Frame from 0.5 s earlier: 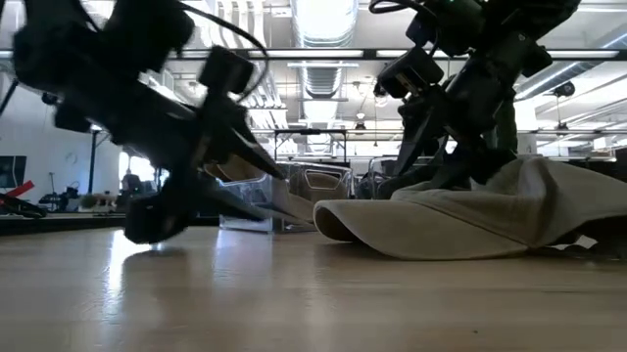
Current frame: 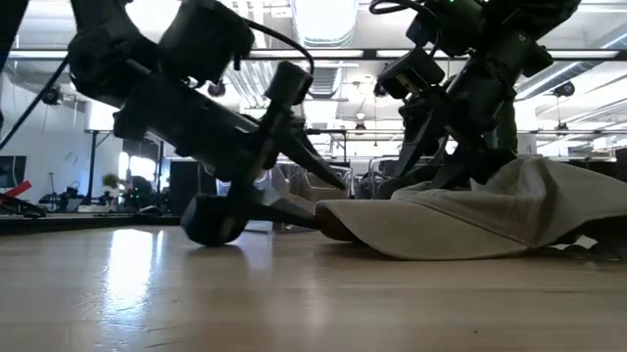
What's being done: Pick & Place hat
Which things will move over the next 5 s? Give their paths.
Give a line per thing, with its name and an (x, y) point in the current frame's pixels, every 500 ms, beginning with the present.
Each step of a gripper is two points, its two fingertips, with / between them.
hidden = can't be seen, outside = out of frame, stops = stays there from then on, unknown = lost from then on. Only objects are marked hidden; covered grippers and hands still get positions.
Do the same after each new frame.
beige baseball cap: (495, 209) (485, 204) (474, 199) (340, 95) (276, 53) (288, 154) (281, 162) stops
robot's left gripper: (325, 221)/(343, 189) (376, 212)/(393, 182) (375, 174)/(375, 174) (275, 71)/(275, 71) (238, 45)/(238, 45) (240, 133)/(240, 133) (242, 155)/(242, 155) (249, 151)/(247, 155) (244, 72)/(243, 69) (233, 6)/outside (170, 18)/outside
robot's right gripper: (400, 179)/(423, 200) (400, 176)/(423, 199) (399, 145)/(418, 171) (413, 50)/(425, 78) (411, 76)/(425, 99) (408, 104)/(425, 127) (408, 103)/(425, 126) (408, 103)/(425, 126) (392, 79)/(405, 105) (376, 24)/(381, 53) (408, 8)/(406, 34)

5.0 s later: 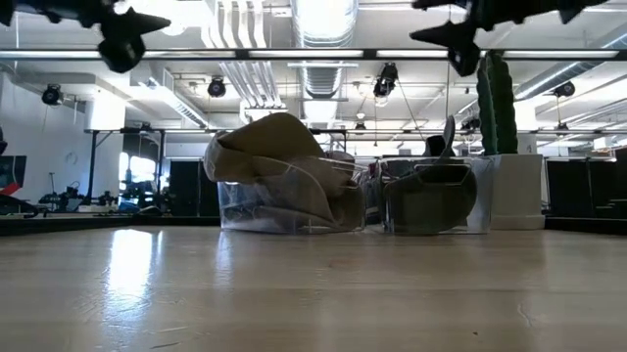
robot's left gripper: (170, 18)/outside (132, 42)/(120, 20) (144, 96)/(134, 77) (143, 120)/(134, 103) (151, 91)/(137, 78) (155, 94)/(144, 83) stops
robot's right gripper: (408, 8)/(406, 34) (463, 23)/(455, 51) (480, 50)/(468, 76) (492, 139)/(486, 160) (492, 141)/(487, 162) (492, 141)/(487, 162) (492, 141)/(487, 162) (495, 107)/(483, 126) (511, 69)/(492, 81) (511, 79)/(491, 91) (511, 81)/(491, 94)

